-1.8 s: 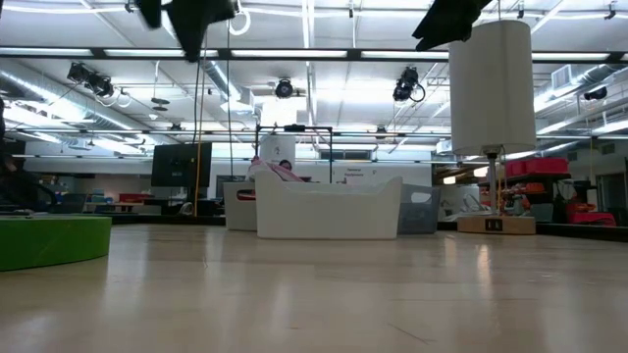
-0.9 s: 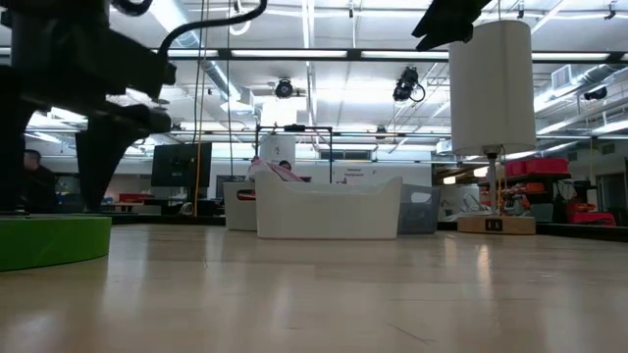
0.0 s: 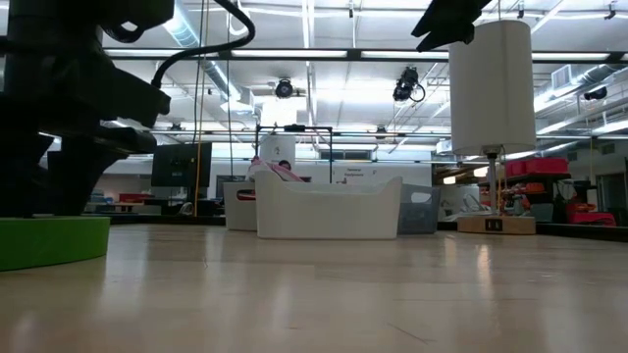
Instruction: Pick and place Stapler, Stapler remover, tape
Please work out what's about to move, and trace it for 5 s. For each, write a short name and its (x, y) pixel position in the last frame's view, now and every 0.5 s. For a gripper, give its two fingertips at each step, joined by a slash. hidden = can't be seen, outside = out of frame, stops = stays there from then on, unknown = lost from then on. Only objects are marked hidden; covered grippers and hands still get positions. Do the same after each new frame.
green tape roll: (41, 242) (32, 229) (81, 202) (182, 162) (283, 121) (311, 138) (312, 151) (316, 166) (318, 176) (320, 181) (320, 181)
robot's left gripper: (65, 231)/(21, 234) (59, 231)/(28, 233) (104, 196)/(85, 195) (234, 136)/(228, 134) (286, 130)/(286, 128) (308, 144)/(309, 143) (305, 159)/(307, 158) (311, 156)/(313, 155) (308, 156)/(313, 154) (326, 113)/(331, 106) (339, 85)/(343, 78)
robot's right gripper: (411, 37)/(417, 50) (411, 36)/(417, 50) (411, 37)/(416, 50) (412, 37)/(416, 50) (412, 37)/(416, 50) (412, 37)/(416, 50) (412, 37)/(416, 50) (412, 37)/(416, 50) (412, 37)/(416, 50) (408, 27)/(411, 41) (409, 23)/(410, 31)

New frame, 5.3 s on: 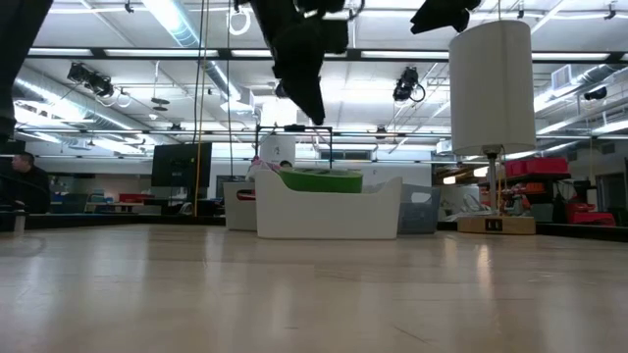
robot's left gripper: (321, 121)/(322, 116) (310, 164)/(302, 161) (306, 179)/(294, 178) (298, 187)/(290, 187) (298, 187)/(291, 187) (303, 162)/(296, 161) (305, 130)/(302, 128) (329, 59)/(330, 54) outside stops
robot's right gripper: (410, 24)/(411, 31) (413, 27)/(413, 34) (413, 27)/(413, 34) (413, 27)/(413, 34) (413, 27)/(413, 34) (412, 25)/(413, 32) (415, 1)/(415, 9) (438, 13)/(438, 14) (451, 13)/(451, 13) (477, 52)/(477, 52) (489, 71)/(489, 71)

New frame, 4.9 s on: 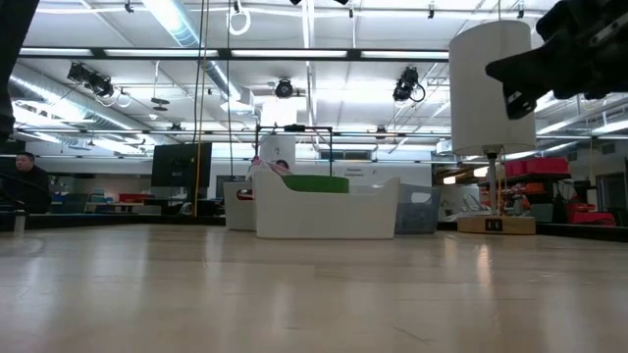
robot's left gripper: (345, 1)/outside (345, 2)/(345, 0) (345, 2)/(345, 0) (345, 2)/(345, 1) (345, 2)/(345, 0) (345, 1)/(345, 0) (345, 2)/(345, 0) (367, 7)/(367, 7) (380, 50)/(380, 50) (375, 81)/(375, 81) (336, 77)/(336, 77)
robot's right gripper: (487, 67)/(487, 67) (490, 69)/(490, 69) (499, 76)/(499, 76) (502, 76)/(502, 76) (504, 78)/(504, 78) (510, 77)/(510, 77) (512, 80)/(511, 81) (492, 86)/(490, 88) stops

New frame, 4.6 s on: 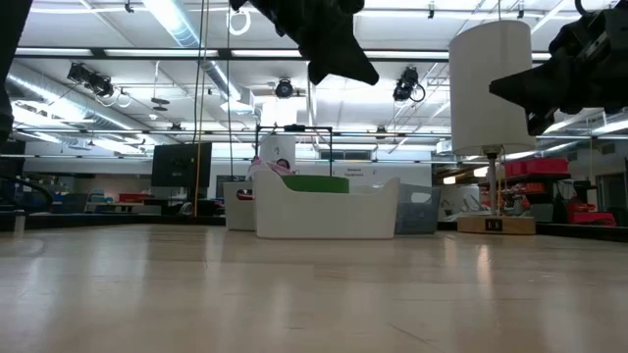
robot's left gripper: (374, 80)/(374, 80) (323, 76)/(323, 76) (259, 90)/(259, 90) (213, 113)/(213, 112) (188, 104)/(188, 104) (180, 70)/(179, 70) (173, 75)/(173, 75) (174, 76)/(174, 75) (160, 87)/(160, 86) (158, 85)/(158, 85) (150, 79)/(149, 79)

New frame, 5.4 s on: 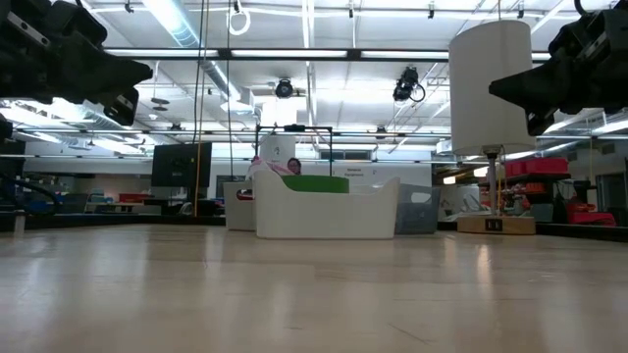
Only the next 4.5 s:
robot's right gripper: (492, 86)/(491, 88) (492, 86)/(490, 88) (492, 86)/(490, 88) (509, 75)/(506, 77) (502, 83)/(500, 85) stops

